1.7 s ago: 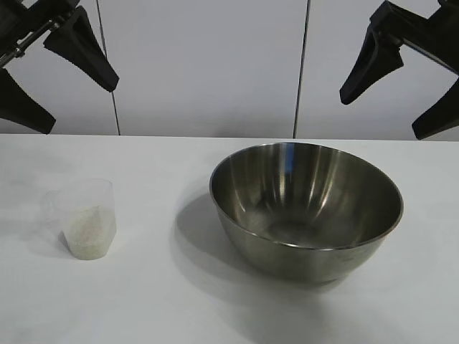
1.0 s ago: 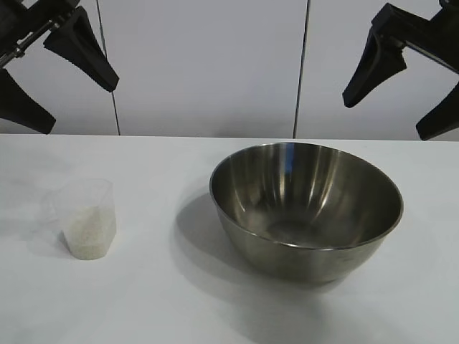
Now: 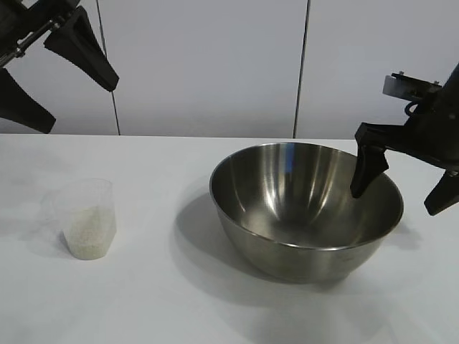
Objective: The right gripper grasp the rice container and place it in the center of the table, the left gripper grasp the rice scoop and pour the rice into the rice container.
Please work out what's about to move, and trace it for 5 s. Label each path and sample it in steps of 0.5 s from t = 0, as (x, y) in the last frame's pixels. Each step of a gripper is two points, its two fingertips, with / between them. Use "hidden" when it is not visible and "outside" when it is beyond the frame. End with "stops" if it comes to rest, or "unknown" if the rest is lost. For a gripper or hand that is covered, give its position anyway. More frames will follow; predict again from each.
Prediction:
stainless steel bowl: (306, 211) (305, 211) (304, 211) (283, 203) (241, 203) (212, 222) (213, 226) (214, 230) stops
right gripper: (356, 195)/(430, 212) (360, 203)/(405, 211) (364, 211)/(380, 210) (351, 204)/(365, 205) (316, 199)/(329, 200) (297, 195)/(321, 195) (313, 157)/(361, 157) (328, 120)/(402, 120) (442, 100)/(458, 100) outside outside

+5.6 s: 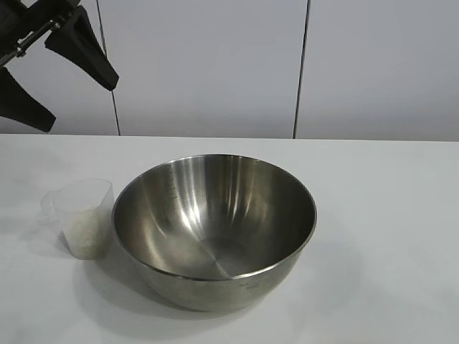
clear plastic rice scoop: (85, 218) (85, 218) (85, 218) (85, 218) (85, 218) (85, 218) (85, 218) (85, 216) (88, 216) (96, 215) (87, 211)
left gripper: (113, 87)/(49, 130) (111, 70)/(49, 106) (108, 48)/(48, 77) outside outside outside (46, 227)/(51, 231) (53, 217)/(58, 221) (59, 221)/(65, 226) (65, 206)/(71, 212) (55, 193)/(62, 199)

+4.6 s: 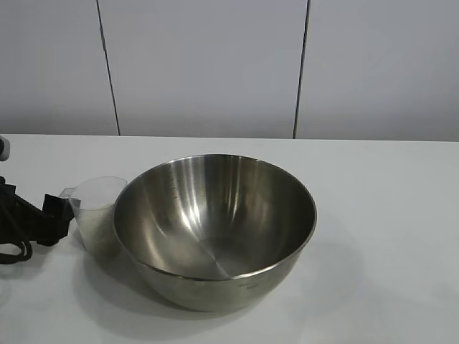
clear plastic rice scoop: (98, 215) (84, 210) (85, 200) (91, 118) (184, 109) (210, 132) (209, 129) (213, 123) (251, 110) (290, 90) (132, 85)
left gripper: (66, 202)/(72, 209) (53, 190)/(60, 197) (56, 179)/(62, 185) (61, 87)/(66, 94) (180, 60)/(178, 69) (222, 88)/(225, 96) (242, 94)/(238, 102) (253, 101)/(248, 110) (278, 67)/(274, 77) (282, 33)/(276, 44) (98, 52)/(100, 62)

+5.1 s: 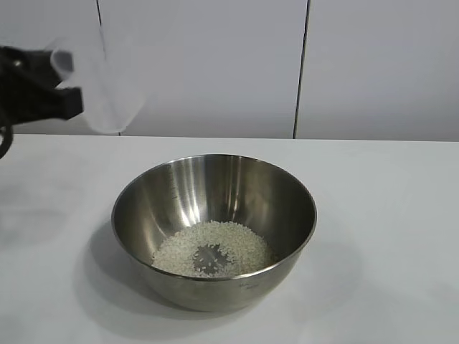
clear plastic rice scoop: (103, 85) (62, 169) (76, 201) (77, 215) (83, 218) stops
left gripper: (65, 56)/(68, 66) (27, 150)/(32, 157) (47, 180)/(52, 187) (50, 194)/(55, 202) (55, 212)/(59, 222) (48, 177)/(49, 187) (35, 127)/(34, 138) outside outside outside outside

